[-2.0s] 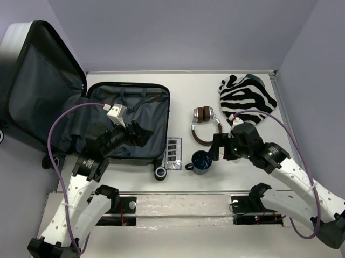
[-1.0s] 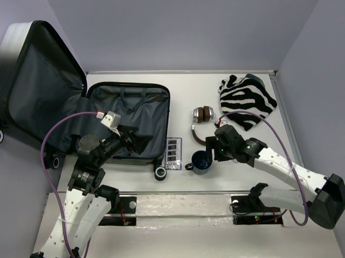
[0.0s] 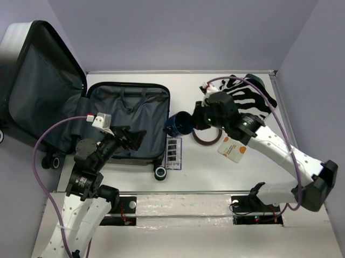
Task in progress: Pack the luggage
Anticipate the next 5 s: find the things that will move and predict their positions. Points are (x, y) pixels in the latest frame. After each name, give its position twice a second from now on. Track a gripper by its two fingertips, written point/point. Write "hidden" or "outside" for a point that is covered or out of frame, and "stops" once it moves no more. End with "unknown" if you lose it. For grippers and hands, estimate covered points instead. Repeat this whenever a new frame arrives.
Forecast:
dark blue mug: (180, 124) (140, 119) (126, 121) stops
brown and silver headphones: (206, 125) (206, 125) (206, 125) (206, 125) (201, 123) (183, 116) (165, 109) (141, 110) (123, 116) (117, 119) (117, 119)
robot's left gripper: (130, 126)/(145, 130) (115, 127)/(132, 125) (114, 127)/(131, 125) (116, 127)/(132, 125) (117, 127)/(134, 126) stops
robot's right gripper: (187, 121)/(188, 121) (144, 114)/(145, 113) (132, 129)/(142, 123) (186, 107)/(193, 106) (215, 129)/(228, 130) (219, 132)/(220, 132) (205, 103)/(205, 103) (149, 115)/(150, 115) (138, 116)/(139, 115) (120, 114)/(131, 111) (167, 122)/(175, 119)

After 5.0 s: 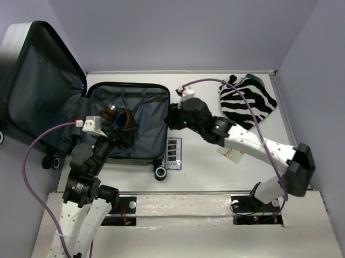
card of bobby pins: (173, 154) (173, 154) (175, 152) (184, 150) (184, 150) (186, 149) (187, 146) (174, 123) (149, 134) stops
robot's right gripper: (164, 119)/(172, 117) (179, 158)/(195, 152) (178, 157)/(192, 152) (194, 153)/(209, 149) (182, 159)/(198, 152) (185, 158)/(193, 156) (193, 154)/(194, 154) (182, 132)/(182, 132) (149, 123)/(163, 119) (218, 133)/(233, 139) (231, 148)/(248, 157)

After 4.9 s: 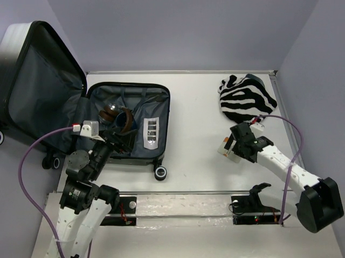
white and orange packet: (232, 149) (232, 148) (230, 146) (220, 145) (217, 134) (155, 143) (118, 148) stops
zebra-striped cloth: (246, 101) (246, 101) (246, 101) (246, 101) (246, 101) (246, 101) (246, 101) (246, 101) (247, 101) (235, 116) (221, 135)
robot's left gripper: (120, 127)/(137, 129) (120, 127)/(136, 130) (120, 127)/(136, 130) (120, 127)/(137, 130) (121, 127)/(137, 129) (121, 127)/(137, 129) (119, 126)/(136, 128) (120, 126)/(136, 128) (122, 127)/(138, 129) (123, 127)/(139, 129) (131, 125)/(146, 127)
robot's right gripper: (231, 147)/(247, 155) (228, 147)/(243, 156) (228, 145)/(236, 149) (227, 145)/(227, 145) (223, 134)/(223, 134) (157, 115)/(157, 115) (164, 118)/(175, 117) (224, 116)/(240, 117) (242, 120)/(257, 124) (241, 128)/(243, 129) (195, 136)/(210, 138)

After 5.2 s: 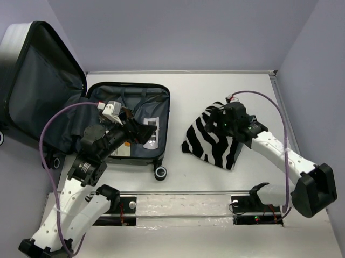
zebra-striped cloth: (219, 135) (219, 135) (219, 135) (219, 135) (220, 134) (222, 128) (189, 93) (152, 96) (124, 126) (122, 128) (122, 128)
robot's left gripper: (143, 123)/(157, 126) (187, 144)/(203, 151) (179, 151)/(196, 156) (179, 148)/(195, 152) (185, 145)/(198, 148) (194, 141)/(194, 141) (180, 82)/(180, 82) (91, 113)/(106, 102) (87, 115)/(103, 104) (50, 130)/(67, 112) (35, 143)/(44, 130)
robot's right gripper: (206, 126)/(220, 129) (245, 116)/(259, 127) (241, 122)/(252, 133) (233, 123)/(242, 133) (231, 125)/(236, 131) (235, 118)/(236, 119) (217, 72)/(218, 73) (132, 115)/(142, 115) (140, 118)/(155, 115) (168, 125)/(173, 123) (180, 144)/(186, 140)

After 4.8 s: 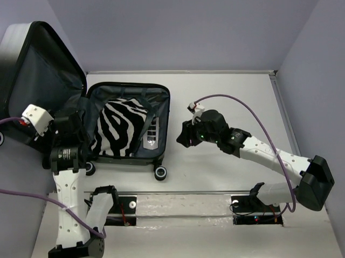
space-themed wheeled suitcase: (80, 103) (79, 103) (81, 102) (95, 103) (114, 107) (120, 113) (134, 116) (152, 115) (159, 114) (159, 114) (165, 112)
robot's left gripper: (38, 145)/(50, 128) (32, 142)/(36, 136) (35, 131)/(35, 130) (62, 129)/(62, 128) (111, 129)/(112, 129) (134, 121)/(150, 126) (108, 107)/(124, 103) (111, 91)/(122, 87) (90, 122)/(96, 115) (106, 132)/(111, 126) (117, 133)/(122, 128)
robot's right gripper: (176, 140)/(182, 136) (181, 145)/(188, 140) (180, 138)/(190, 135) (165, 119)/(168, 119) (166, 115)/(166, 115) (166, 114)/(167, 114) (173, 118)/(174, 118) (200, 113)/(207, 115) (218, 107)/(218, 107) (208, 119)/(208, 119) (206, 110)/(206, 110)

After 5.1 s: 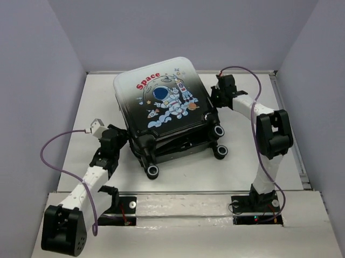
space-themed wheeled suitcase: (167, 112) (169, 113) (169, 113) (169, 113) (168, 113) (170, 118) (177, 121) (183, 118) stops
robot's left gripper: (121, 135)/(126, 131) (118, 129)/(129, 123) (119, 74)/(135, 66) (112, 61)/(126, 54) (127, 79)/(138, 74) (127, 95)/(137, 89) (120, 122)/(130, 114) (122, 135)/(134, 128) (112, 101)/(128, 92) (122, 66)/(138, 58) (136, 76)/(150, 70)
robot's right gripper: (207, 104)/(207, 104) (202, 77)/(215, 79) (209, 114)/(209, 114) (211, 142)/(211, 142) (207, 142)/(207, 142) (212, 138)/(212, 138) (217, 117)/(218, 117) (200, 75)/(213, 76) (213, 101)/(213, 101) (211, 152)/(211, 152) (218, 150)/(218, 150)

